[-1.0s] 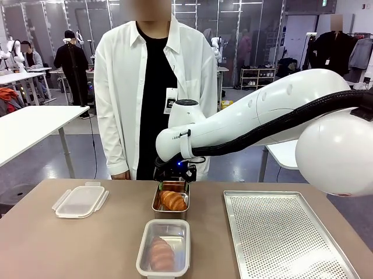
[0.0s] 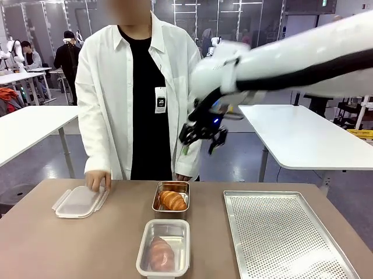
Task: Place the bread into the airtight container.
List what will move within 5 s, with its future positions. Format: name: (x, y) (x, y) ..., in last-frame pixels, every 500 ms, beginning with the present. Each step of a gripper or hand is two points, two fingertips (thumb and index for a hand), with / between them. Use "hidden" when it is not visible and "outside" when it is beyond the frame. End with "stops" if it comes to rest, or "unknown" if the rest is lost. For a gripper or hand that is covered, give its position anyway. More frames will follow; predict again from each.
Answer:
translucent plastic lid: (80, 201) (125, 179) (170, 156) (170, 172) (171, 188) (171, 195) stops
human hand on the left: (108, 189)/(96, 191) (126, 167)/(119, 173) (145, 145)/(143, 156) (150, 165)/(145, 172) (156, 184)/(147, 189) (159, 193)/(148, 198) (160, 196)/(152, 202) (163, 203)/(156, 208) (155, 187)/(149, 191) (147, 172)/(142, 174) (128, 180)/(124, 184)
human hand on the right: (177, 178)/(180, 183) (182, 169)/(185, 177) (187, 159)/(190, 171) (187, 173)/(192, 185) (187, 187)/(195, 199) (186, 193)/(194, 206) (182, 186)/(187, 197) (174, 173)/(173, 182) (200, 165)/(203, 173) (226, 157)/(233, 164) (214, 153)/(219, 155)
robot's right gripper: (211, 154)/(187, 153) (278, 115)/(254, 116) (344, 76)/(316, 73) (372, 73)/(338, 70) stops

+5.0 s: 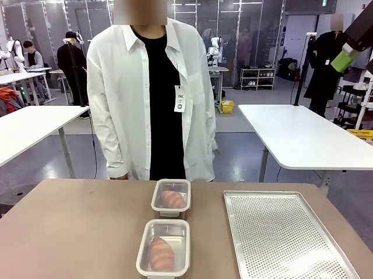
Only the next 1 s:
human hand on the left: (128, 180)/(124, 184) (142, 181)/(139, 186) (132, 176)/(128, 180)
human hand on the right: (214, 153)/(219, 155) (178, 180)/(181, 185) (212, 179)/(216, 184)

